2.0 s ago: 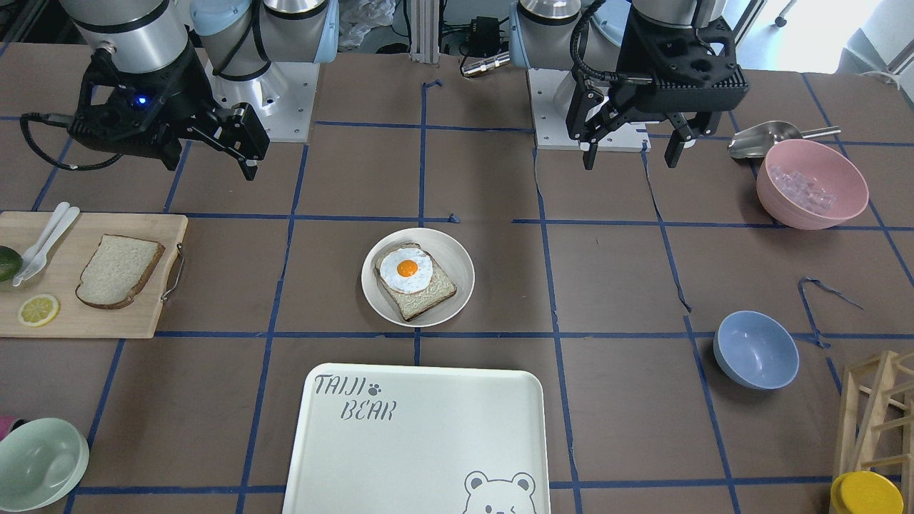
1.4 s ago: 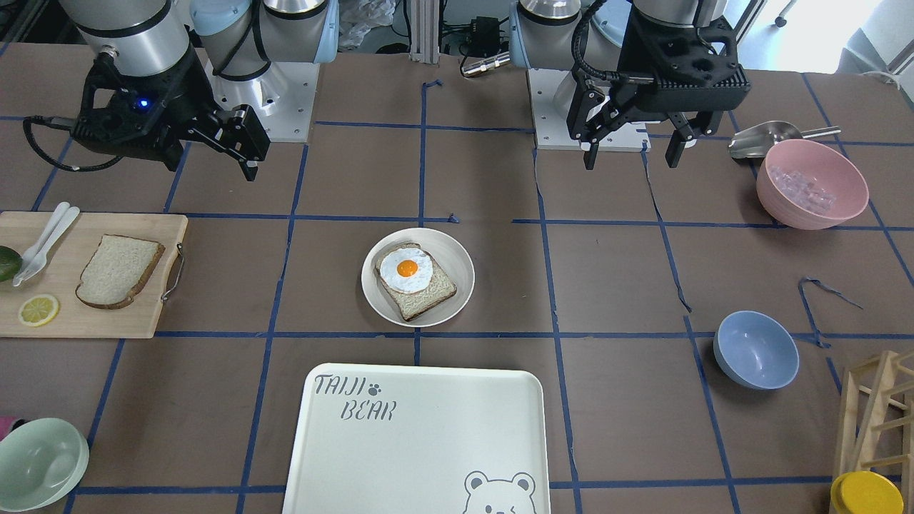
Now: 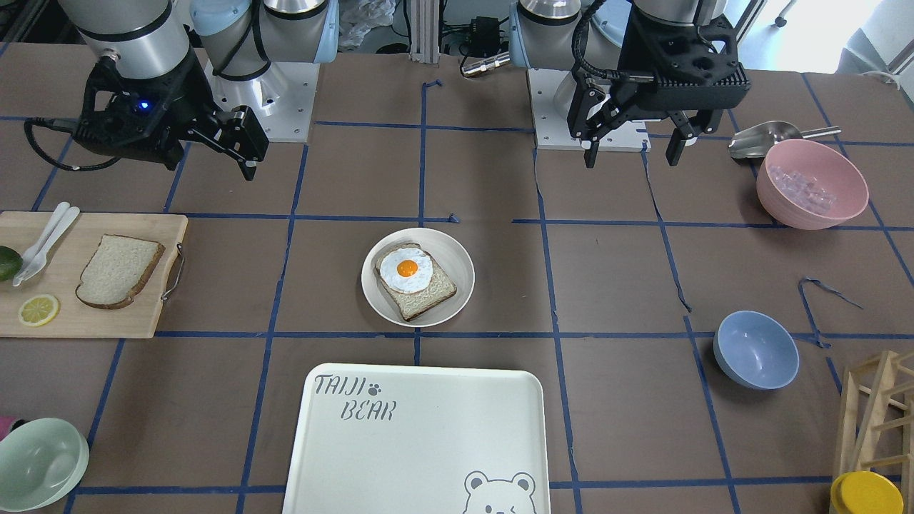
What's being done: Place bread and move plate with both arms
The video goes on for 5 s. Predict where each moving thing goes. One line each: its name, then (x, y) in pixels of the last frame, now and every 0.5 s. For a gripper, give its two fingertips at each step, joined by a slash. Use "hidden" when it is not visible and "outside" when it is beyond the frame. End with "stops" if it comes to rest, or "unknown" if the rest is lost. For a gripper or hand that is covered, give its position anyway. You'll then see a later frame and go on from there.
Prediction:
robot's right gripper: (250, 175)/(179, 166) (248, 174)/(177, 164) (248, 173)/(177, 164) (248, 175)/(177, 165) (240, 184)/(171, 173) (182, 214)/(121, 194) (138, 252)/(91, 232) (126, 283)/(90, 264) (132, 297)/(100, 279) (139, 301)/(107, 283) (141, 300)/(111, 282)

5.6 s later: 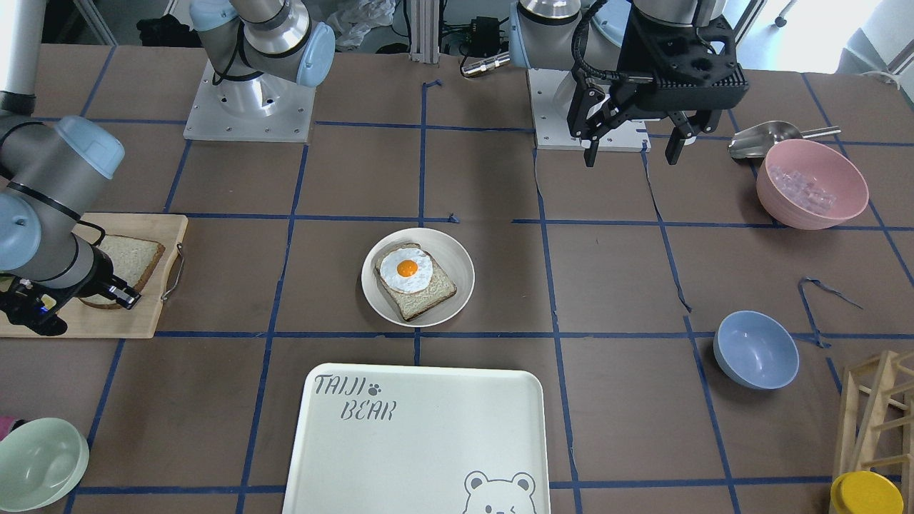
plain bread slice: (119, 270) (119, 270) (120, 271) (182, 261) (264, 248) (346, 235) (384, 239) (402, 251) (420, 263) stops
robot's left gripper: (666, 162)/(592, 164) (666, 161)/(592, 163) (667, 157)/(593, 160) (666, 157)/(592, 159) (666, 157)/(592, 160) (665, 158)/(591, 160) (667, 158)/(593, 160) (668, 158)/(595, 160) (667, 158)/(593, 160) (650, 181)/(581, 183) (600, 208)/(543, 214)
robot's right gripper: (135, 298)/(115, 286) (127, 295)/(125, 293) (117, 297)/(116, 296) (119, 273)/(117, 272) (212, 257)/(210, 256) (338, 237)/(336, 236) (394, 238)/(393, 237) (416, 251)/(415, 250) (421, 266)/(411, 257) (401, 290)/(375, 271) (357, 282)/(303, 255)

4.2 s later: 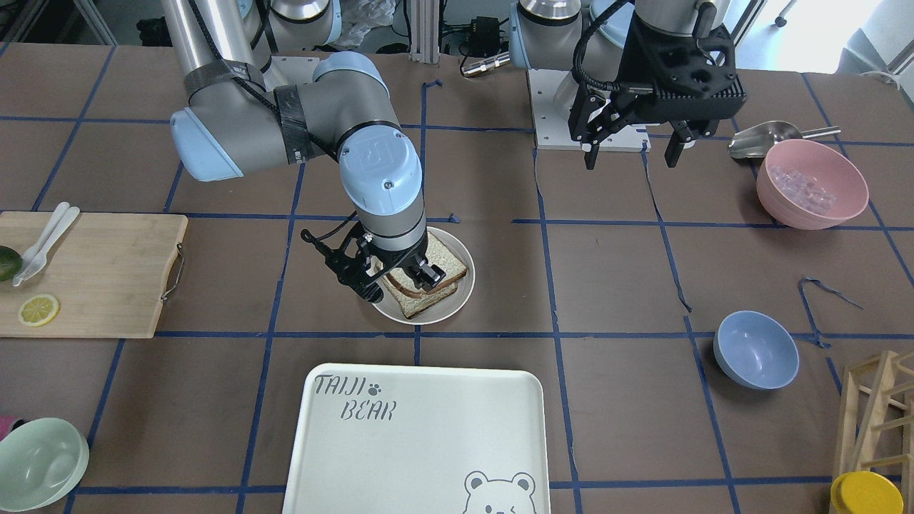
plain bread slice: (427, 267) (426, 266) (426, 266) (426, 266) (426, 266) (428, 273) (430, 280) (432, 290) (435, 302) (433, 338) (429, 378)
round white plate: (417, 277) (417, 277) (417, 277) (417, 277) (417, 277) (423, 283) (428, 289) (432, 298) (436, 310) (433, 348) (429, 390)
bread slice with fried egg: (416, 281) (416, 281) (416, 281) (416, 281) (416, 282) (421, 289) (426, 296) (431, 306) (436, 319) (433, 357) (428, 399)
robot's left gripper: (665, 164)/(592, 166) (638, 191)/(572, 193) (574, 214)/(522, 224) (519, 224)/(477, 242) (497, 241)/(461, 260) (485, 253)/(464, 264) (475, 266)/(470, 268) (476, 274)/(472, 276) (484, 287)/(480, 288) (497, 311)/(493, 311) (494, 356)/(490, 355)
robot's right gripper: (416, 276)/(402, 264) (387, 293)/(349, 268) (346, 262)/(286, 240) (325, 199)/(258, 185) (282, 199)/(210, 193) (271, 194)/(197, 192) (269, 189)/(194, 187) (267, 189)/(192, 187) stops

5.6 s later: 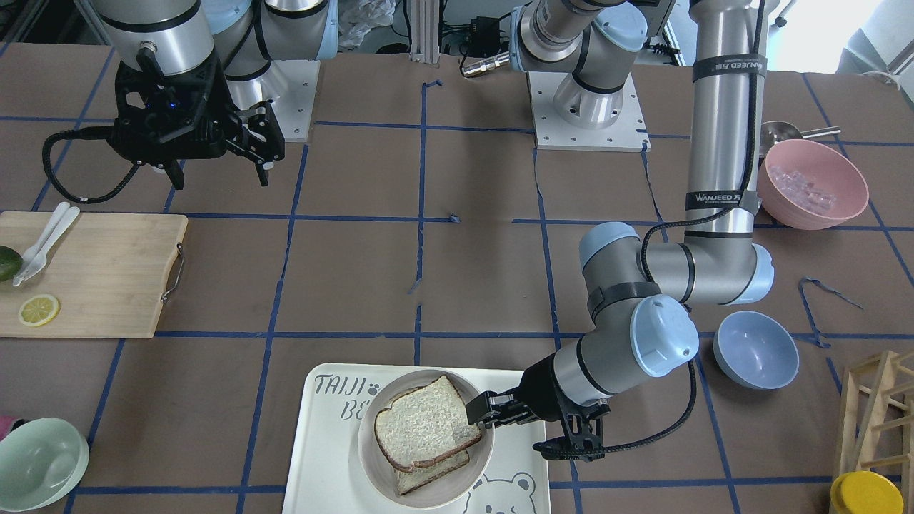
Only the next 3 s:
robot's left gripper: (483, 422)/(479, 422) (476, 434)/(471, 434) (499, 427)/(462, 427) (530, 355)/(478, 357) (577, 231)/(518, 233) (636, 155)/(569, 157) (656, 157)/(585, 157)

